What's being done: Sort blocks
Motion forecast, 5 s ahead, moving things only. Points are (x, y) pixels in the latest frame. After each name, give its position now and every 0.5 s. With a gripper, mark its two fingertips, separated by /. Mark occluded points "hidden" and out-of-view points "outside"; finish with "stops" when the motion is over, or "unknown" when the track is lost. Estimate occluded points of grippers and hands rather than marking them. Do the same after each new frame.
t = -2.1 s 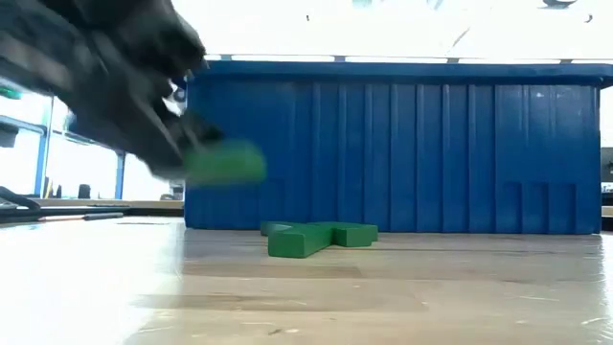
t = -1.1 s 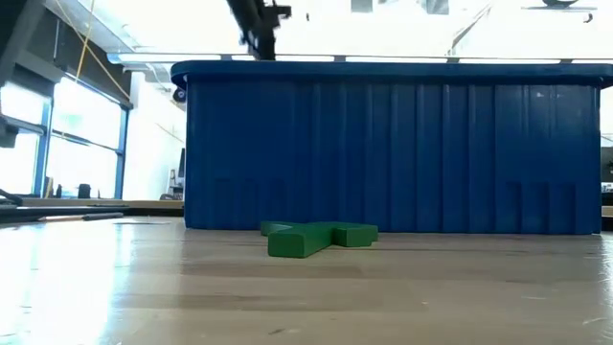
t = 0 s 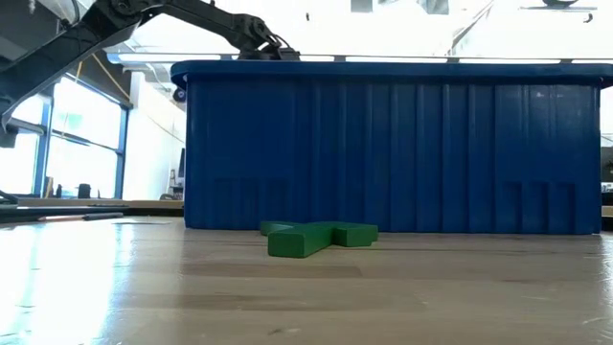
green rectangular block: (292, 231) (292, 231) (292, 231) (292, 231) (293, 231) (294, 231) (295, 231) (219, 231) (128, 231) (128, 232) (131, 236)
green rectangular block: (340, 234) (340, 234) (340, 234) (340, 234) (344, 234) (349, 234) (353, 234) stops
left gripper: (276, 136)/(286, 133) (269, 158)/(280, 156) (265, 164)/(283, 161) (264, 93)/(282, 90) (274, 117)/(291, 114) (285, 170)/(302, 167) (297, 223)/(314, 219) (204, 212)/(230, 210) (101, 197)/(140, 198) (115, 216)/(138, 215) (137, 202)/(144, 199)

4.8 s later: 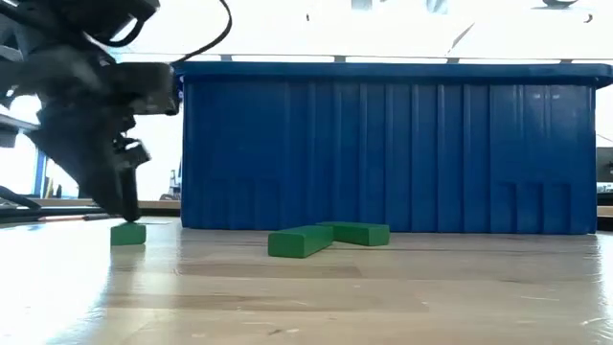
green rectangular block: (128, 234) (133, 239) (133, 239) (141, 200) (156, 43) hidden hidden hidden hidden hidden hidden
left gripper: (128, 220)/(136, 219) (130, 196)/(151, 192) (80, 236)/(151, 228) (122, 208)/(159, 197) (176, 35)/(198, 27) (286, 46)/(298, 44) (279, 110)/(290, 107) (279, 140)/(291, 137) (280, 171)/(292, 168) (273, 100)/(283, 97) (267, 29)/(274, 26)

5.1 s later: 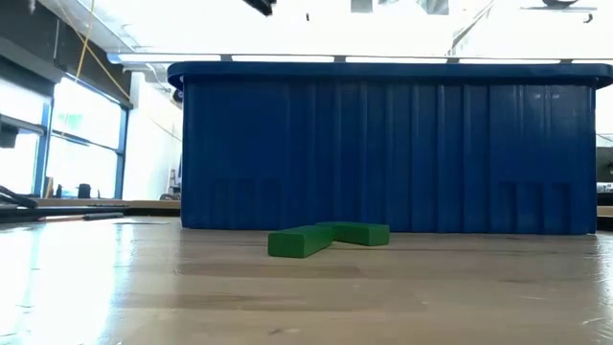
green rectangular block: (300, 241) (300, 241) (300, 241) (300, 241) (300, 241) (294, 242) (285, 244) stops
green rectangular block: (354, 234) (354, 234) (354, 234) (352, 232) (345, 228) (335, 227) hidden (310, 48) hidden hidden hidden
large blue plastic bin: (389, 147) (389, 147) (389, 147) (389, 147) (389, 147) (389, 147) (389, 147) (389, 147) (381, 146) (370, 145) (371, 144)
left gripper: (265, 15)/(272, 11) outside (203, 39)/(200, 9) (180, 33)/(172, 0) (167, 21)/(158, 0) (169, 22)/(160, 0) outside outside outside (189, 6)/(193, 0) outside
right gripper: outside outside (383, 194)/(392, 184) (352, 210)/(362, 201) (348, 240)/(358, 230) (349, 239)/(358, 229) outside (309, 73)/(305, 69) (286, 125)/(282, 121) (283, 150)/(277, 145) (297, 134)/(288, 130)

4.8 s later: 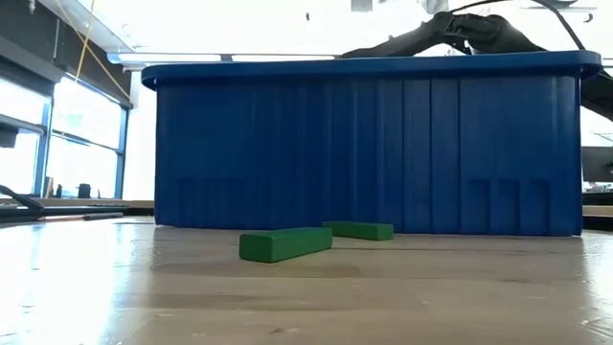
green rectangular block: (285, 244) (285, 244) (285, 244) (285, 244) (285, 244) (285, 244) (284, 244) (302, 155) (349, 40) hidden hidden
right gripper: (295, 158)/(285, 153) (299, 99)/(291, 94) (299, 17)/(293, 14) outside (277, 103)/(259, 98) (299, 194)/(263, 184) (313, 250)/(274, 236) (313, 167)/(301, 152) (352, 43)/(345, 30) outside outside

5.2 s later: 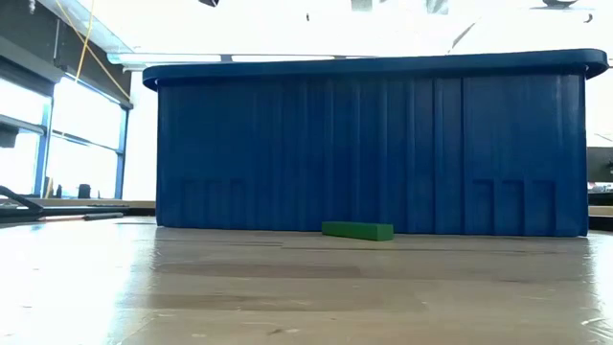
left gripper: outside outside (312, 4)/(318, 0) (300, 61)/(308, 58) (288, 119)/(298, 116) (277, 165)/(290, 162) (273, 165)/(292, 161) (259, 71)/(273, 69) (250, 1)/(259, 0) outside outside
right gripper: outside outside outside outside outside outside outside outside (499, 83)/(505, 75) (412, 179)/(419, 171) (360, 237)/(368, 228)

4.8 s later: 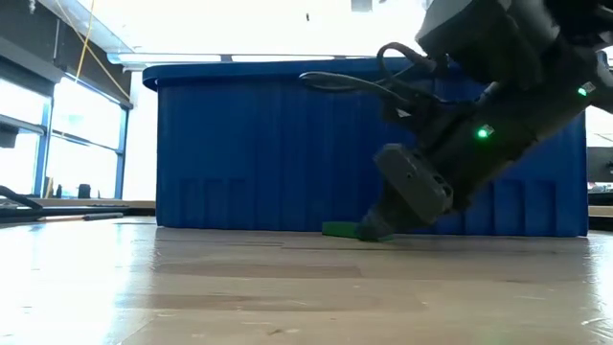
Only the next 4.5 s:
green rectangular block: (357, 231) hidden hidden hidden hidden hidden hidden hidden (369, 206) (343, 218)
left gripper: outside outside outside outside outside outside outside outside (252, 133)/(239, 129) (301, 225)/(299, 207)
right gripper: (360, 237)/(368, 228) outside outside outside outside outside outside outside (394, 214)/(400, 203) (369, 225)/(376, 216)

